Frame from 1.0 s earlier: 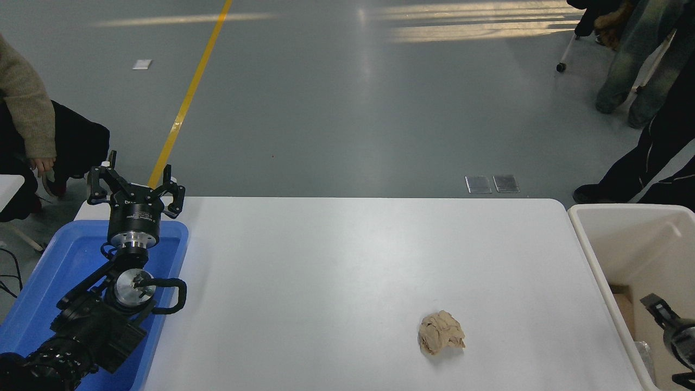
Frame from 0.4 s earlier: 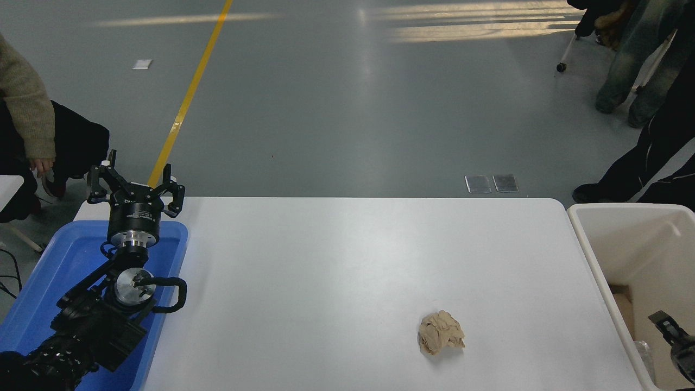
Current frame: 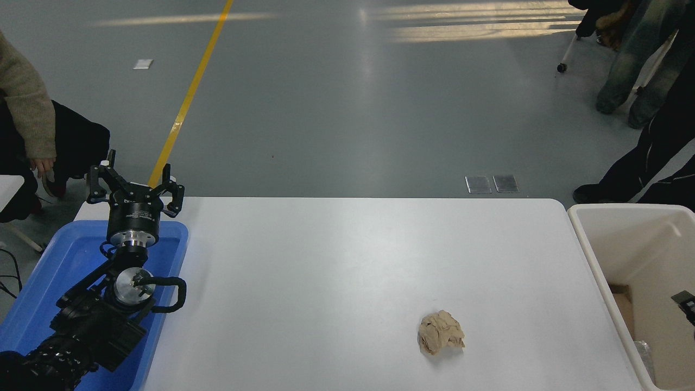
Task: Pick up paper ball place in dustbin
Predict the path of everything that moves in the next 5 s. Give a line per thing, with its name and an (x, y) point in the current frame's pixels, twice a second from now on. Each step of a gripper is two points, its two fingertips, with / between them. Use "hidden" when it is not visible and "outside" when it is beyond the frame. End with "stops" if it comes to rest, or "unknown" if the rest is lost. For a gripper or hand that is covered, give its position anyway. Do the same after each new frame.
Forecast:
crumpled brown paper ball: (441, 333) (441, 333) (441, 333) (441, 333) (441, 333) (441, 333) (441, 333) (441, 333) (437, 319) (443, 306) (475, 255)
robot's right gripper: (688, 308)/outside (648, 249)/(686, 286) (535, 199)/(585, 220) (502, 196)/(566, 210) (510, 220)/(569, 237) (441, 304)/(490, 320) (415, 323)/(458, 340) (409, 322)/(450, 338) (434, 330)/(434, 330) (442, 319)/(442, 319) (475, 264)/(475, 264)

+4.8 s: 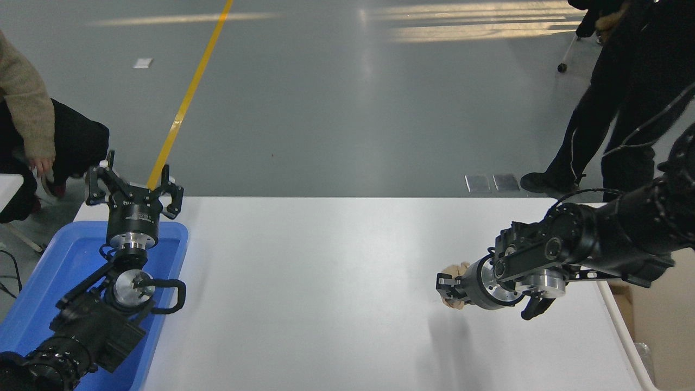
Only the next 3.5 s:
crumpled brown paper ball: (459, 286) (496, 212) (560, 195) (630, 242) (665, 292) (660, 343) hidden hidden
robot's right gripper: (458, 299)/(458, 299) (499, 210)/(499, 210) (567, 207)/(567, 207) (635, 250)/(635, 250) (657, 300)/(687, 326) (656, 308)/(694, 348) (648, 271)/(680, 309) (611, 230)/(648, 264)

